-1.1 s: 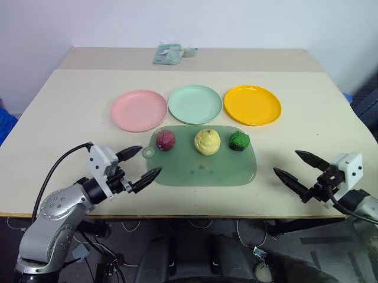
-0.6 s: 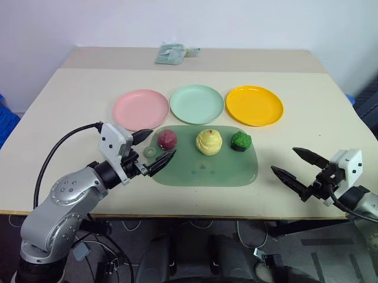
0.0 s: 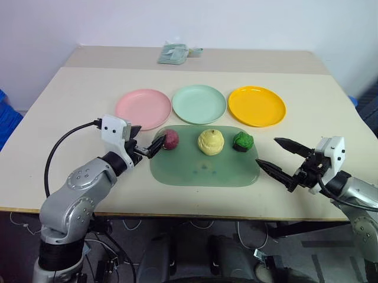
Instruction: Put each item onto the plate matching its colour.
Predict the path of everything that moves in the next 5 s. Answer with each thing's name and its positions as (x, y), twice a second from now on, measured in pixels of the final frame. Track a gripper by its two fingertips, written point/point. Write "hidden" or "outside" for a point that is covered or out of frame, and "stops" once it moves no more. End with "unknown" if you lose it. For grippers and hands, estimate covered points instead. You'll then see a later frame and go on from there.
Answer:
dark red round fruit: (169, 139) (169, 139) (167, 133) (150, 117) (138, 115) (135, 119) (134, 120) stops
yellow pear: (211, 142) (211, 142) (211, 142) (211, 142) (209, 142) (206, 142) (205, 143) (207, 133) (232, 93) (240, 98) (241, 98)
green vegetable: (243, 141) (243, 141) (243, 141) (243, 142) (241, 141) hidden hidden hidden (235, 140) stops
left gripper: (142, 126)/(167, 134) (149, 131)/(172, 136) (155, 131)/(174, 134) (142, 114)/(155, 109) (135, 108)/(153, 104) (140, 129)/(157, 141) (145, 162)/(154, 192) (144, 160)/(155, 190) (148, 154)/(161, 183) stops
right gripper: (273, 139)/(255, 159) (260, 139)/(245, 163) (255, 135)/(240, 160) (247, 127)/(232, 152) (236, 120)/(220, 144) (223, 122)/(208, 143) (209, 129)/(196, 148) (215, 123)/(200, 139) (243, 81)/(222, 94) (242, 100)/(225, 110) (238, 116)/(224, 125)

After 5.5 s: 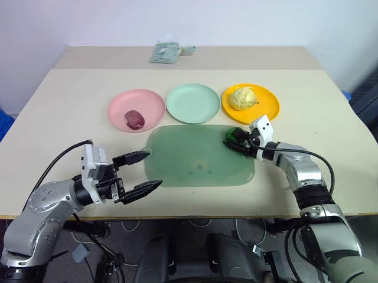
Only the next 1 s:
green vegetable: (236, 136) (212, 121) (194, 111)
right gripper: (234, 131)/(223, 141) (214, 104)/(199, 116) (198, 86)/(181, 99)

